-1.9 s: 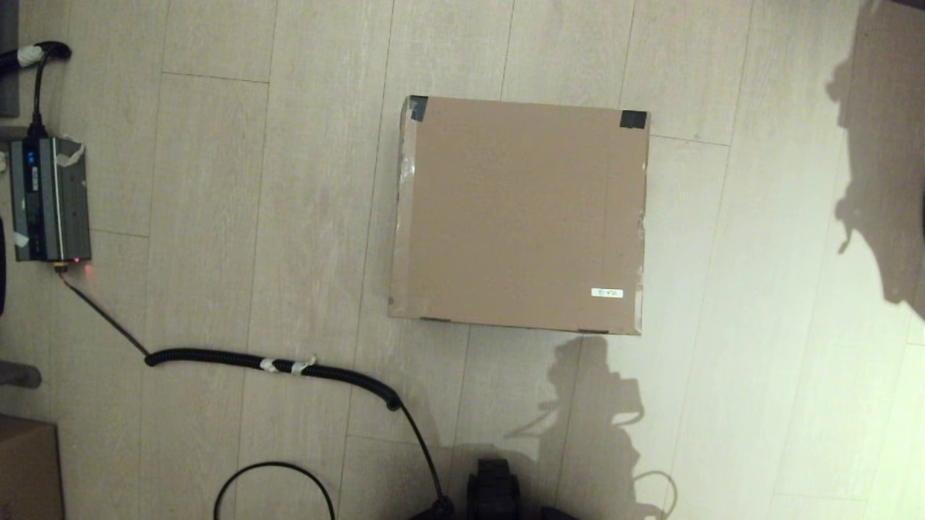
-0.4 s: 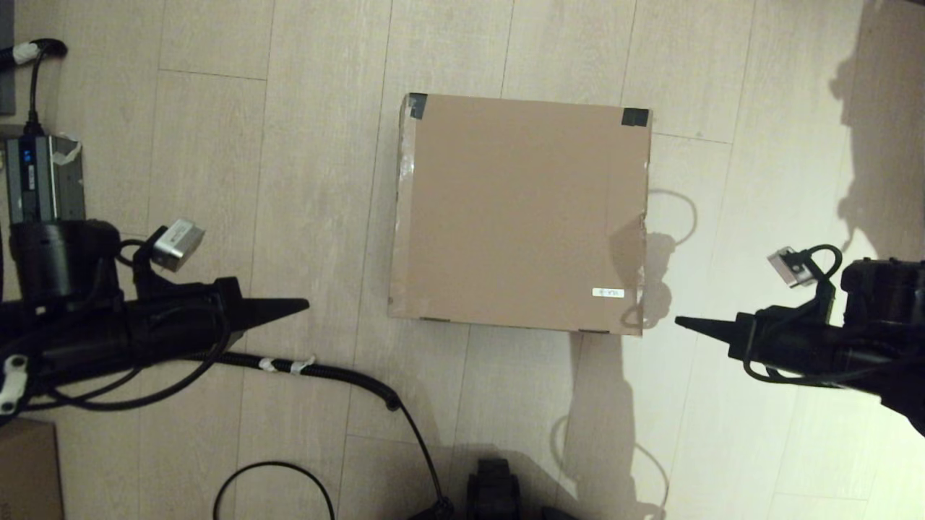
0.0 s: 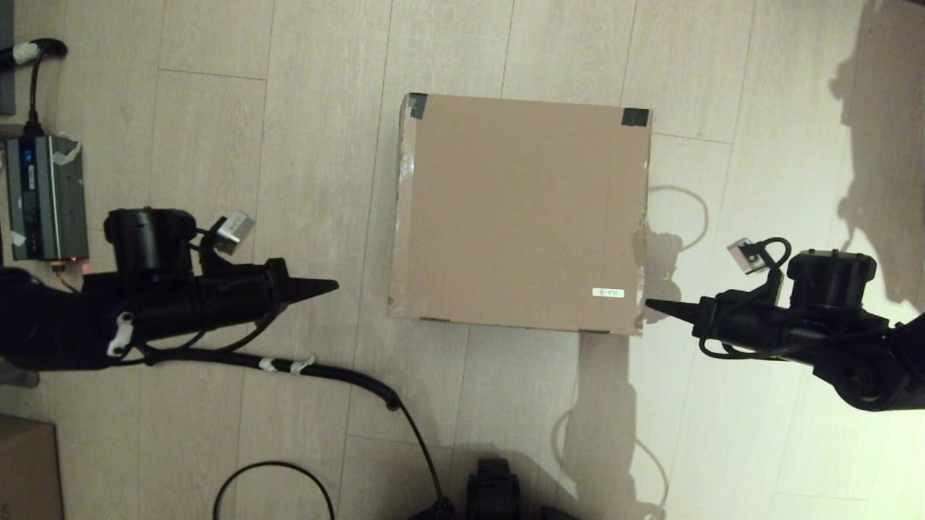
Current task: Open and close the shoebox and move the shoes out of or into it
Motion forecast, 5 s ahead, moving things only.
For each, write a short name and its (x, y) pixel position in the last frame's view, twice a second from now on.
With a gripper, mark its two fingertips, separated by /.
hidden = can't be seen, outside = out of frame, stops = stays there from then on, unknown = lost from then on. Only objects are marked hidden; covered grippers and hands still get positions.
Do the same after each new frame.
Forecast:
brown cardboard shoebox: (520, 215) (520, 215) (520, 215) (525, 215) (530, 215) (543, 199) (523, 155) (503, 145) (504, 147) stops
robot's left gripper: (330, 295)/(331, 294) (367, 288)/(368, 287) (390, 293)/(391, 292) (383, 296)/(384, 296) (374, 281)/(375, 280) (364, 263)/(365, 262) (363, 248)/(364, 247) (374, 187)/(375, 187) (369, 196)/(370, 195) (376, 202)/(377, 202) (404, 210)/(406, 210)
robot's right gripper: (650, 303)/(651, 303) (638, 299)/(639, 299) (623, 295)/(623, 295) (629, 287)/(630, 287) (645, 253)/(646, 253) (661, 169)/(662, 170) (685, 73)/(685, 75) (692, 7)/(692, 10) (665, 135)/(667, 135) (627, 193)/(629, 193) (615, 253)/(617, 253)

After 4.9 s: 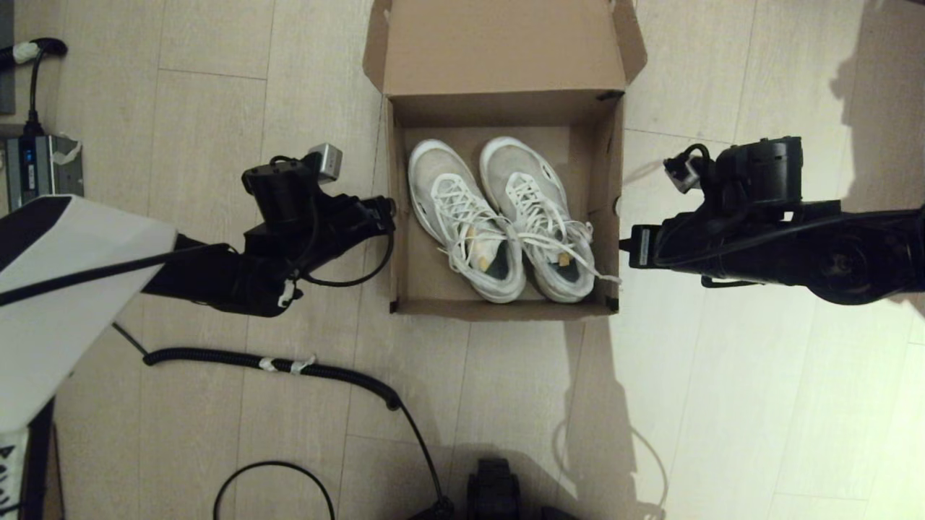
brown cardboard shoebox: (504, 152) (519, 156) (529, 159) stops
white sneaker with black logo: (465, 221) (477, 229) (486, 235) (486, 235) (486, 235) (486, 235) (486, 235) (486, 229) (486, 200) (585, 135) (754, 90)
white sneaker: (536, 220) (550, 228) (559, 234) (559, 234) (559, 234) (559, 234) (557, 233) (555, 227) (564, 207) (677, 167) (841, 137)
robot's left gripper: (401, 209)/(403, 209) (416, 235)/(417, 235) (383, 241)/(385, 241) (341, 236)/(342, 235) (333, 238)/(335, 237) (326, 238)/(327, 238) (313, 233)/(315, 233) (294, 223)/(296, 222) (273, 209)/(275, 209) (251, 199)/(254, 198) (235, 206)/(237, 206)
robot's right gripper: (615, 243)/(617, 243) (639, 278)/(641, 278) (636, 272)/(638, 272) (570, 274)/(586, 271) (537, 274)/(585, 265) (518, 274)/(576, 266) (521, 277)/(559, 271) (540, 261)/(551, 258) (542, 233)/(555, 231) (630, 185)/(644, 186) (864, 94)/(881, 98)

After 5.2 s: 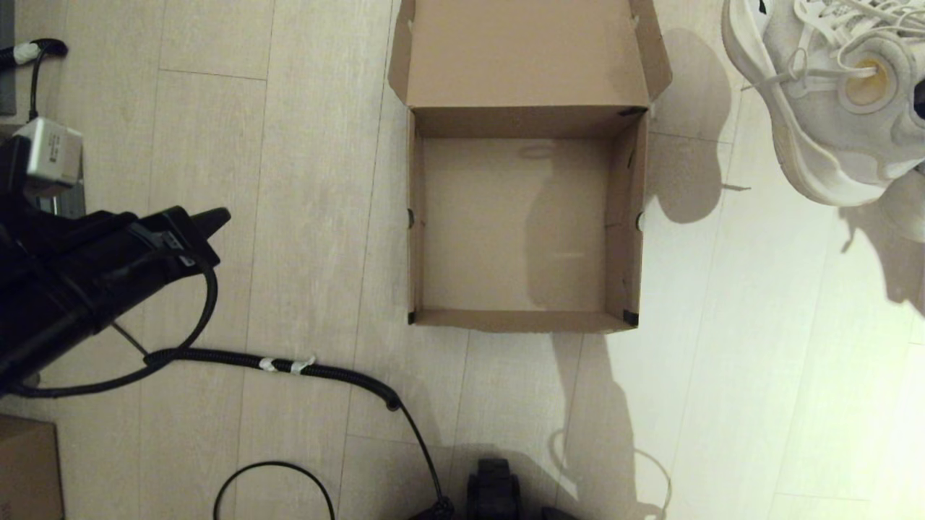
white sneaker with black logo: (824, 84) (802, 87) (759, 84) (740, 52) (744, 59) (732, 74) stops
white sneaker: (903, 133) (885, 120) (853, 98) (817, 71) (824, 77) (795, 100) stops
robot's left gripper: (222, 222)/(225, 221) (213, 233)/(216, 233) (207, 231)/(209, 231) (211, 247)/(214, 246) (210, 254)/(213, 254) (208, 255)/(210, 255) (217, 206)/(220, 206) (287, 181)/(289, 181) (333, 198)/(334, 198) (365, 203)/(367, 203) (391, 209)/(392, 209)
robot's right gripper: (910, 105)/outside (885, 111)/(904, 114) (827, 115)/(843, 117) (798, 70)/(812, 72) (796, 86)/(810, 89) (784, 77)/(834, 87) (809, 45)/(862, 58) (772, 100)/(774, 101) (730, 151)/(731, 153) (685, 180)/(686, 181) (651, 224)/(652, 225)

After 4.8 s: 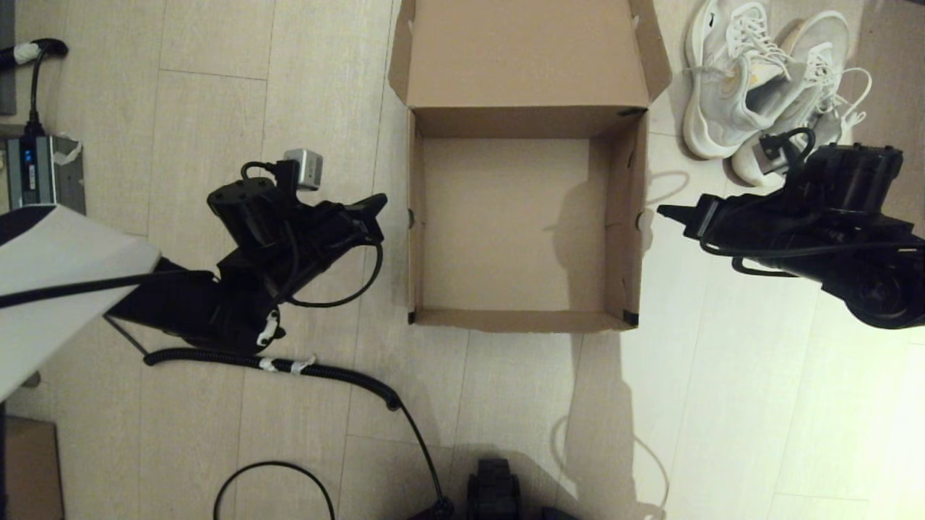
white sneaker with black logo: (731, 75) (731, 75) (731, 75) (731, 75) (731, 75) (732, 75) (733, 75) (734, 76) (732, 83) (730, 90) (728, 97)
robot's left gripper: (385, 205)/(387, 205) (391, 220)/(393, 220) (384, 239)/(385, 239) (386, 251)/(388, 251) (359, 258)/(361, 258) (306, 262)/(308, 262) (284, 272)/(286, 272) (275, 273)/(277, 273) (271, 277)/(273, 277) stops
robot's right gripper: (661, 206)/(662, 206) (639, 245)/(640, 246) (635, 272)/(636, 273) (703, 235)/(704, 236) (760, 140)/(762, 140) (775, 92)/(818, 95) (772, 94)/(835, 98) (777, 106)/(849, 111) (756, 123)/(829, 124) (755, 138)/(829, 137) (745, 139)/(816, 139)

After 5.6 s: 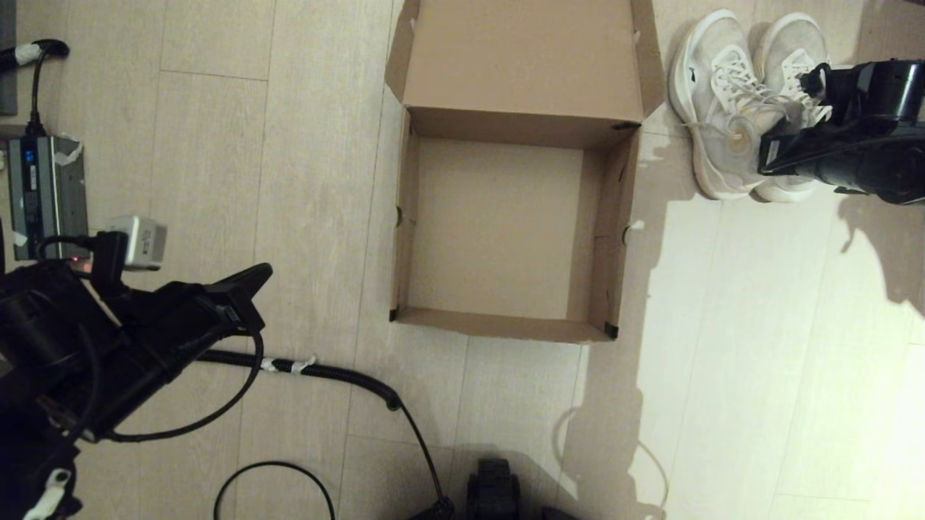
white sneaker with black logo: (726, 105) (789, 80) (853, 54) (846, 69) (736, 131) (615, 182) (539, 199) (497, 217) (490, 234) stops
white sneaker: (796, 108) (845, 132) (894, 156) (892, 186) (801, 211) (692, 218) (620, 216) (576, 226) (562, 238) stops
robot's left gripper: (266, 281)/(268, 281) (251, 275)/(253, 275) (226, 301)/(228, 301) (261, 311)/(264, 311) (277, 292)/(279, 292) (282, 288)/(284, 288) (282, 290)/(284, 290) (278, 295)/(280, 295) (269, 298)/(271, 298) (262, 300)/(264, 300) (264, 267)/(267, 267)
robot's right gripper: (765, 150)/(783, 150) (814, 137)/(834, 139) (910, 102)/outside outside (805, 173)/(817, 186) (644, 222)/(663, 223) (575, 241)/(594, 240) (543, 268)/(561, 265) (530, 277)/(546, 274) (525, 282)/(561, 275) (534, 261)/(593, 251)

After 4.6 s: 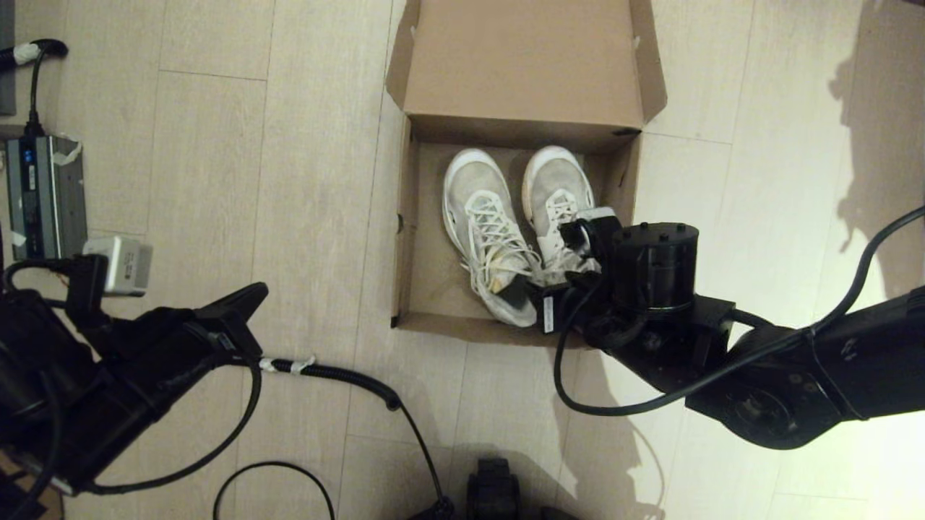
brown cardboard shoebox: (520, 168) (520, 168) (520, 168) (520, 168) (520, 168) (537, 168) (548, 169) (548, 169) (539, 180) (526, 195) (526, 192)
white sneaker with black logo: (490, 237) (491, 235) (491, 235) (491, 235) (491, 235) (509, 239) (520, 241) (520, 241) (506, 254) (486, 273) (487, 273)
white sneaker: (564, 237) (561, 235) (561, 235) (561, 235) (561, 235) (578, 237) (589, 238) (590, 238) (575, 258) (554, 284) (555, 283)
robot's left gripper: (260, 299)/(263, 299) (272, 249)/(274, 249) (309, 188)/(311, 188) (355, 183)/(356, 183) (387, 211)/(388, 211) (416, 229)/(417, 229) (433, 244)/(434, 245) (408, 243)/(409, 243) (386, 232)/(388, 232) (379, 222)/(381, 223) (413, 243)/(414, 244)
robot's right gripper: (522, 283)/(563, 274) (564, 244)/(620, 237) (711, 180)/(714, 180) (669, 155)/(670, 155) (661, 134)/(663, 135) (663, 129)/(663, 130) (671, 111)/(672, 113) (664, 104)/(664, 106) (648, 142)/(648, 144) (650, 194)/(649, 196) (710, 192)/(710, 193)

